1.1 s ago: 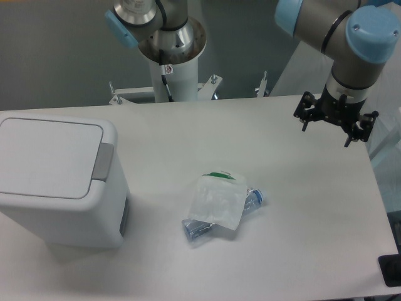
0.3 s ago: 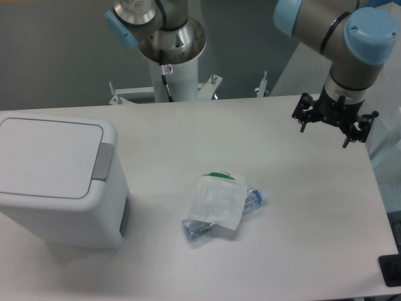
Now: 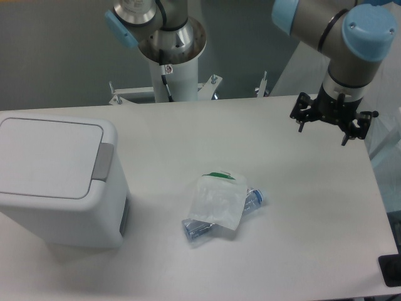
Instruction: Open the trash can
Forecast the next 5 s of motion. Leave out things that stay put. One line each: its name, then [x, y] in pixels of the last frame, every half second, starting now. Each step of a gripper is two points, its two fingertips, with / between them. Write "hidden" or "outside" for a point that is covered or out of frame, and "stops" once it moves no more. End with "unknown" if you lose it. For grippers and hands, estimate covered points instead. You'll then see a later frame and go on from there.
white trash can lid: [49, 157] [49, 157] [49, 157] [49, 157] [49, 157] [49, 157] [49, 157] [49, 157] [44, 154] [5, 126] [4, 132]
gripper: [345, 142]/[305, 130] [338, 134]/[296, 124] [287, 148]/[246, 134] [241, 152]/[198, 138] [205, 167]/[159, 158] [172, 172]/[125, 164] [155, 171]/[108, 163] [153, 172]/[107, 164] [153, 173]/[107, 165] [153, 174]/[107, 166] [162, 175]/[112, 167]

